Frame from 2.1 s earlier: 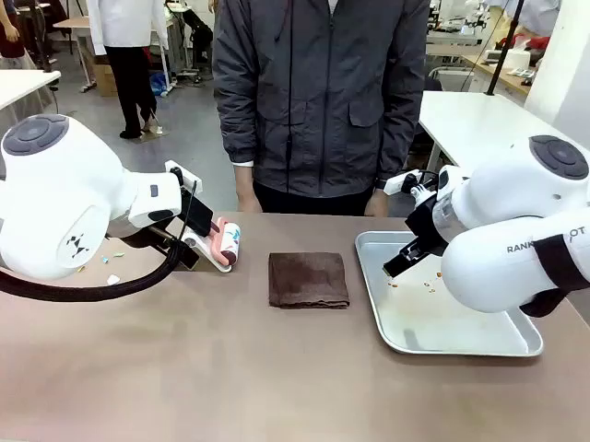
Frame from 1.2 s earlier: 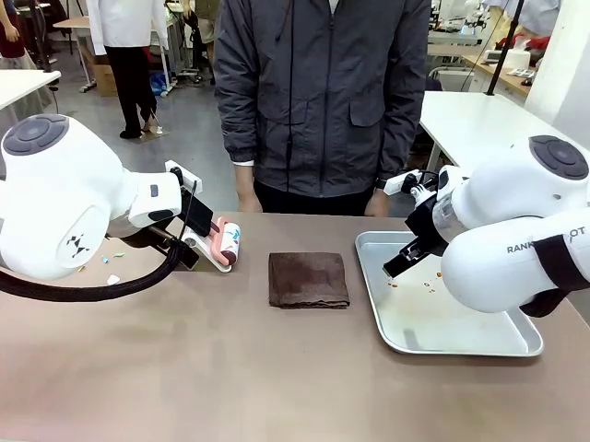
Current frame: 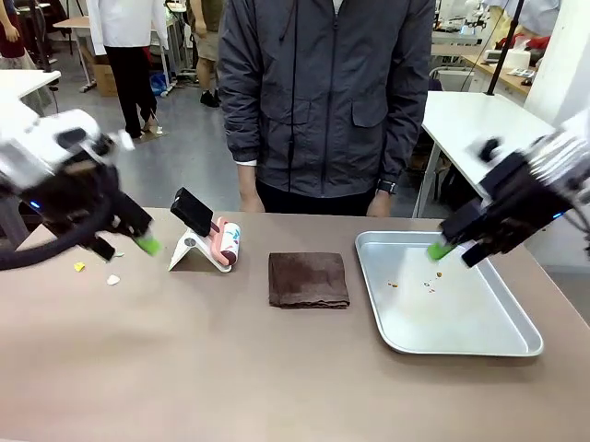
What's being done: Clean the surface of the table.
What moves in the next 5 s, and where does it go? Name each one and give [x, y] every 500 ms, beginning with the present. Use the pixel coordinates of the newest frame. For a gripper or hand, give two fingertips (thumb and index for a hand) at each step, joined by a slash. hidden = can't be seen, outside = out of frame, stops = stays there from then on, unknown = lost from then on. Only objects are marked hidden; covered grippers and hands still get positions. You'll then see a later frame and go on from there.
robot's left gripper: [156, 254]/[116, 259] [38, 151]/[14, 188] outside outside outside [94, 144]/[73, 181] [153, 169]/[126, 193] [176, 191]/[148, 213] [178, 195]/[151, 217] [179, 195]/[152, 217] [202, 194]/[173, 217]
robot's right gripper: [464, 265]/[429, 257] [563, 232]/[543, 193] outside outside outside [524, 226]/[512, 190] [403, 231]/[374, 212] [350, 276]/[313, 262] [350, 283]/[312, 269] [350, 283]/[311, 269] [347, 269]/[309, 262]

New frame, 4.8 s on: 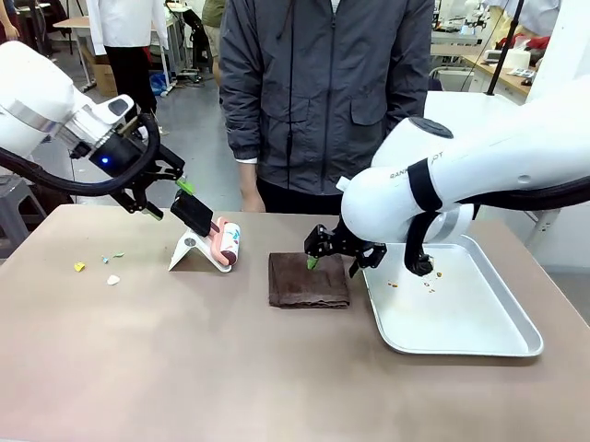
pink lint roller with black handle: [209, 227] [209, 227] [209, 227] [209, 227] [209, 227] [210, 227] [210, 227] [218, 203] [207, 179] [141, 170] [66, 183]
brown cloth: [308, 280] [308, 280] [308, 280] [308, 280] [308, 280] [310, 280] [311, 280] [310, 273] [309, 252] [372, 241] [464, 248]
robot's left gripper: [194, 195]/[166, 217] [203, 195]/[174, 218] [210, 203]/[181, 225] [211, 200]/[181, 222] [203, 208]/[186, 220] [202, 211]/[189, 220] [199, 213]/[192, 218] [203, 196]/[197, 202] [196, 165]/[192, 173] [106, 147]/[108, 159] outside/[3, 181]
robot's right gripper: [349, 275]/[311, 265] [340, 268]/[302, 260] [344, 274]/[305, 266] [348, 279]/[309, 274] [328, 279]/[325, 278] [325, 275]/[321, 275] [325, 275]/[321, 274] [321, 269]/[316, 267] [310, 228]/[307, 224] [368, 228]/[367, 223] [494, 224]/[495, 218]

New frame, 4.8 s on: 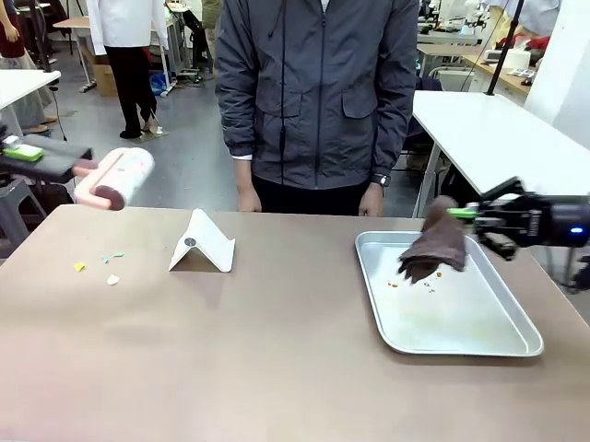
pink lint roller with black handle: [85, 170] [38, 201] [0, 226] stops
brown cloth: [435, 242] [507, 258] [563, 270] [560, 272] [560, 272] [560, 272] [560, 272] [559, 273] [535, 266] [505, 257] [488, 265]
hand on the right: [360, 215]/[370, 222] [359, 215]/[369, 223] [358, 215]/[368, 224] [357, 215]/[367, 223] [355, 215]/[367, 220] [386, 184]/[413, 200] [397, 186]/[435, 205] [397, 188]/[436, 207] [396, 189]/[433, 209] [395, 190]/[430, 211] [393, 190]/[427, 212]
robot's left gripper: [40, 157]/[44, 169] outside outside outside stops
robot's right gripper: [445, 222]/[446, 216] [543, 245]/[544, 239] outside [585, 254]/[588, 249] [585, 254]/[588, 249] [585, 254]/[588, 249] [585, 254]/[588, 249] [585, 254]/[588, 249] [551, 245]/[551, 239] [511, 242]/[509, 238] [491, 252]/[487, 249]

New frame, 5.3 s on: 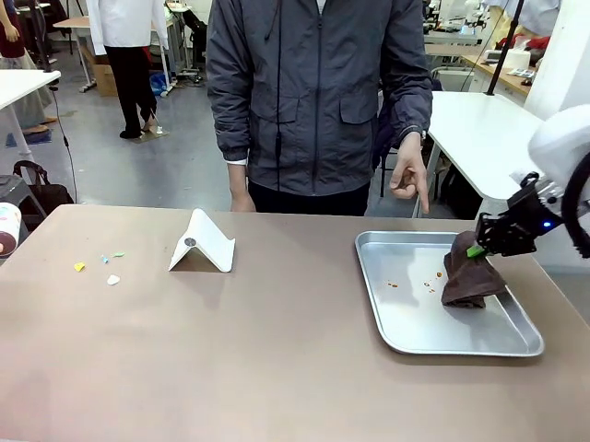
brown cloth: [471, 274] [460, 277] [453, 278] [434, 279] [403, 283] [397, 285] [413, 281] [446, 276] [452, 275] [434, 260] [460, 236]
hand on the left: [255, 215]/[247, 227] [249, 215]/[241, 229] [237, 218]/[230, 233] [228, 222]/[222, 237] [225, 227]/[218, 241] [225, 225]/[219, 240] [231, 217]/[224, 232] [257, 216]/[249, 230] [263, 215]/[254, 227] stops
hand on the right: [393, 192]/[426, 213] [384, 196]/[414, 217] [364, 197]/[384, 214] [355, 205]/[363, 214] [358, 222]/[367, 231] [358, 225]/[366, 236] [356, 222]/[365, 233] [367, 220]/[376, 231] [373, 220]/[382, 231] [372, 219]/[381, 229] [368, 216]/[377, 225]
robot's right gripper: [473, 258]/[470, 256] [451, 271]/[448, 270] [448, 274]/[444, 272] [425, 274]/[422, 273] [385, 280]/[381, 279] [381, 282]/[377, 280] [404, 277]/[400, 275] [441, 271]/[437, 268] [454, 269]/[451, 266] [437, 247]/[435, 243] [469, 217]/[469, 212]

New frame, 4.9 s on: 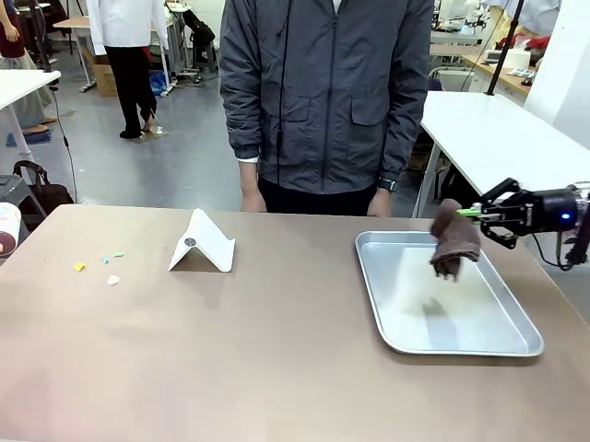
pink lint roller with black handle: [2, 227] [2, 227] [2, 227] [2, 227] [2, 227] [3, 231] [12, 247] [20, 262] [26, 261] [34, 258] [64, 252]
brown cloth: [454, 238] [483, 232] [491, 230] stops
robot's left gripper: outside outside outside outside outside outside outside outside outside [5, 248]/outside [42, 244]/[34, 252]
robot's right gripper: [460, 220]/[460, 215] [509, 210]/[510, 205] [498, 213]/[499, 207] stops

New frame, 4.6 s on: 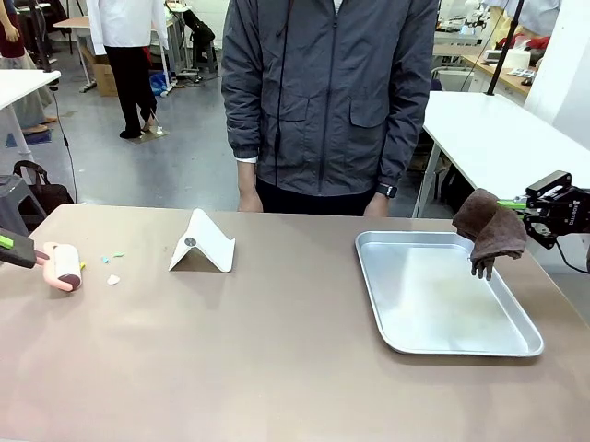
pink lint roller with black handle: [35, 258] [71, 250] [107, 243] [113, 240] [83, 218] [15, 234] [2, 252] [1, 251] [1, 250] [4, 241] [35, 228]
brown cloth: [490, 230] [490, 230] [490, 230] [490, 230] [490, 230] [490, 230] [490, 230] [490, 230] [490, 230] [484, 226] [452, 230]
yellow paper scrap: [80, 266] hidden hidden hidden hidden hidden [26, 245] [24, 244] [23, 242] [36, 234] [43, 228]
robot's left gripper: [10, 248]/[2, 256] [51, 243]/[44, 251] [92, 235]/[85, 243] [97, 233]/[91, 240] [67, 211]/[61, 220] outside outside outside outside outside outside
robot's right gripper: [498, 213]/[499, 207] [498, 213]/[499, 207] [498, 213]/[499, 207] [498, 213]/[499, 207] [498, 213]/[499, 207] [498, 213]/[499, 207] [498, 213]/[499, 207] [498, 213]/[499, 207] [498, 213]/[499, 207] [498, 213]/[499, 207] [460, 200]/[460, 195]

